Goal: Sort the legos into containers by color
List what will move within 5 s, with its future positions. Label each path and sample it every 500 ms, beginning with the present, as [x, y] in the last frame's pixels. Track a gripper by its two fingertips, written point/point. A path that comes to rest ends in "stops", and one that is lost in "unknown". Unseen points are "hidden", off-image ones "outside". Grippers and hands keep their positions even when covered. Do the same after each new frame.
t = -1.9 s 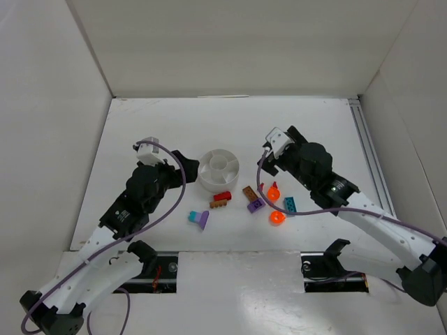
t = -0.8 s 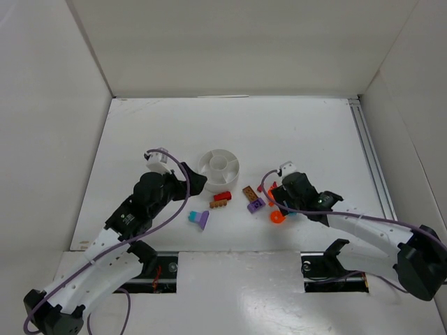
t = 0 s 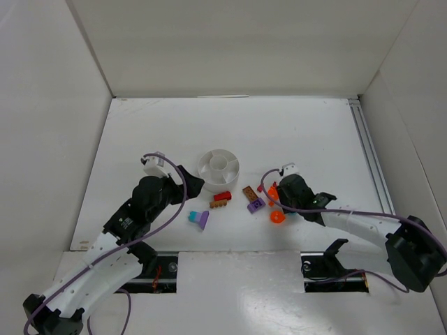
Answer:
long teal brick: [290, 206] hidden [234, 158] [229, 163] [229, 167] [230, 172] stops
small teal brick: [193, 216] [193, 216] [193, 216] [193, 216] [193, 216] [193, 216] [193, 216] [193, 216] [193, 216] [194, 213] [202, 201]
small lavender brick: [198, 218] [198, 218] [198, 218] [198, 218] [198, 218] [198, 218] [198, 218] [198, 218] [198, 218] [199, 215] [206, 204]
curved purple brick: [204, 220] [204, 220] [204, 220] [204, 220] [204, 220] [204, 220] [204, 220] [204, 220] [204, 220] [204, 218] [211, 207]
robot's left gripper: [181, 185]/[202, 180] [180, 186]/[201, 180] [181, 183]/[202, 178] [181, 183]/[202, 177] [178, 185]/[200, 178] [177, 189]/[198, 181] [177, 211]/[193, 193] [182, 220]/[195, 200] [185, 223]/[197, 205] [191, 217]/[196, 210] [195, 205]/[200, 199]
robot's right gripper: [285, 203]/[295, 199] [279, 191]/[286, 186] [230, 163]/[234, 154] [225, 168]/[227, 160] [226, 175]/[228, 163] [226, 176]/[230, 159] [249, 158]/[266, 137] [277, 173]/[297, 158] [288, 174]/[310, 162] [293, 176]/[315, 164] [284, 180]/[305, 164]

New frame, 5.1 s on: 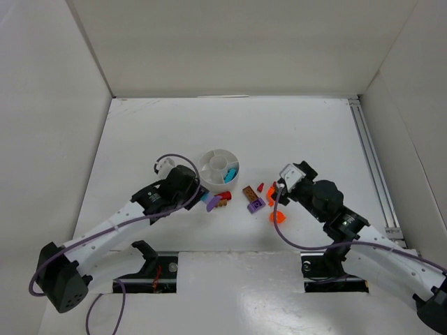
small teal brick: [205, 197] [220, 158] [229, 148] [231, 148] [231, 146] [229, 145] [239, 149] hidden hidden hidden hidden
small lavender brick: [209, 200] [224, 163] [234, 154] [237, 153] [239, 152] [252, 156] [291, 162] [299, 167] [306, 171] [288, 179] [270, 187]
curved purple brick: [214, 203] [229, 168] [239, 160] [242, 159] [246, 156] [259, 158] [297, 165] [304, 169] [309, 172] [294, 180] [277, 188]
robot's left gripper: [200, 196]/[206, 191] [214, 156]/[218, 153] [223, 149]/[227, 147] [226, 149]/[229, 148] [226, 148]/[229, 148] [220, 146]/[224, 145] [234, 158]/[241, 157] [231, 170]/[238, 168] [227, 172]/[239, 168] [233, 167]/[251, 163] [250, 174]/[267, 183]
robot's right gripper: [274, 184]/[291, 164] [251, 187]/[261, 158] [236, 178]/[246, 150] [232, 166]/[241, 141] [231, 155]/[235, 144] [242, 160]/[247, 150] [287, 166]/[295, 159] [301, 173]/[309, 167] [301, 172]/[310, 166] [279, 179]/[284, 170] [264, 192]/[266, 180]

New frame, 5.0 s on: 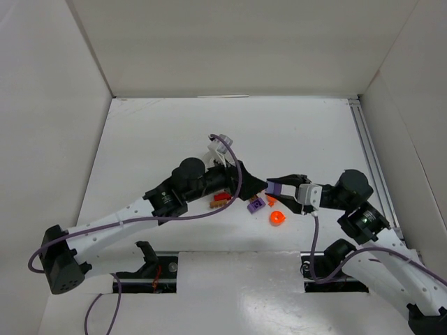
small lavender brick: [270, 187] [265, 187] [263, 193] [260, 192] [259, 191] [260, 187] [260, 186] [259, 187] [257, 186] [252, 182] [249, 180]
curved purple brick: [277, 188] [273, 188] [271, 195] [269, 194] [268, 193] [269, 188] [268, 187] [267, 188] [266, 188] [262, 185] [260, 183]
robot's left gripper: [250, 174]/[267, 183] [264, 185]/[271, 196] [266, 189]/[270, 201] [266, 190]/[268, 196] [253, 186]/[256, 190] [239, 173]/[250, 181] [251, 179]/[260, 192] [259, 182]/[263, 188] [258, 181]/[261, 186] [254, 179]/[257, 184] [249, 177]/[253, 181]
robot's right gripper: [264, 192]/[266, 180] [260, 191]/[261, 180] [257, 199]/[257, 187] [258, 199]/[258, 187] [256, 195]/[256, 183] [256, 192]/[257, 180] [254, 192]/[254, 180] [252, 193]/[252, 182] [252, 195]/[252, 176] [253, 195]/[253, 173] [252, 188]/[252, 176]

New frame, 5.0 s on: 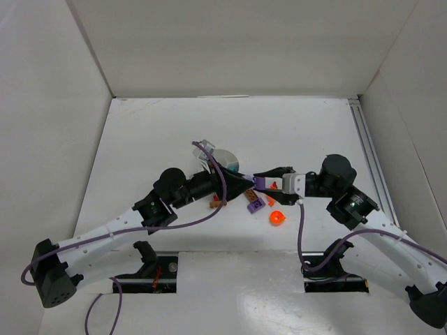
small lavender brick: [249, 180] hidden hidden [215, 181] [216, 181] hidden hidden hidden hidden [217, 181] [217, 181]
curved purple brick: [260, 183] [267, 175] [271, 171] [271, 170] [246, 174] hidden hidden hidden hidden [211, 177] [211, 177]
robot's left gripper: [247, 176]/[252, 180] [214, 161]/[221, 161] [210, 167]/[217, 166] [205, 167]/[220, 164] [194, 164]/[217, 159] [170, 179]/[191, 167] [168, 181]/[189, 168] [167, 182]/[188, 170] [179, 177]/[202, 169] [236, 196]/[258, 208] [250, 197]/[264, 209]
robot's right gripper: [252, 188]/[252, 176] [261, 179]/[263, 168] [266, 173]/[269, 163] [266, 173]/[269, 163] [249, 176]/[251, 166] [212, 177]/[211, 167] [208, 180]/[207, 171] [208, 183]/[206, 170] [222, 167]/[227, 139] [291, 173]/[309, 155] [300, 174]/[320, 158]

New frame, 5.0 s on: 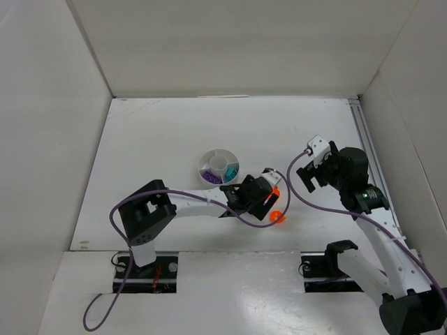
robot's left gripper: [250, 197]/[264, 209] [259, 201]/[264, 205] [253, 187]/[260, 190] [227, 173]/[234, 174] [252, 199]/[258, 201] [255, 206]/[263, 210] [255, 210]/[269, 217] [263, 213]/[271, 218] [263, 214]/[268, 216] [241, 176]/[246, 176] [203, 174]/[207, 170]

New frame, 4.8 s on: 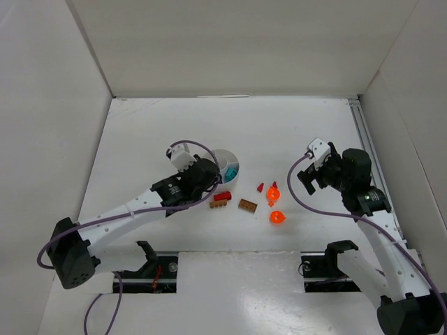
robot's left gripper: [208, 173]/[212, 170] [203, 176]/[206, 172] [205, 175]/[208, 171] [206, 179]/[213, 169] [200, 183]/[217, 164] [185, 184]/[209, 174] [170, 190]/[190, 178] [167, 195]/[187, 182] stops
robot's right gripper: [298, 177]/[316, 158] [298, 177]/[316, 158] [298, 177]/[316, 158] [298, 177]/[316, 158] [289, 181]/[304, 161] [251, 210]/[253, 187] [243, 208]/[246, 187] [243, 200]/[244, 193] [242, 198]/[247, 182] [244, 202]/[251, 189] [245, 199]/[249, 192]

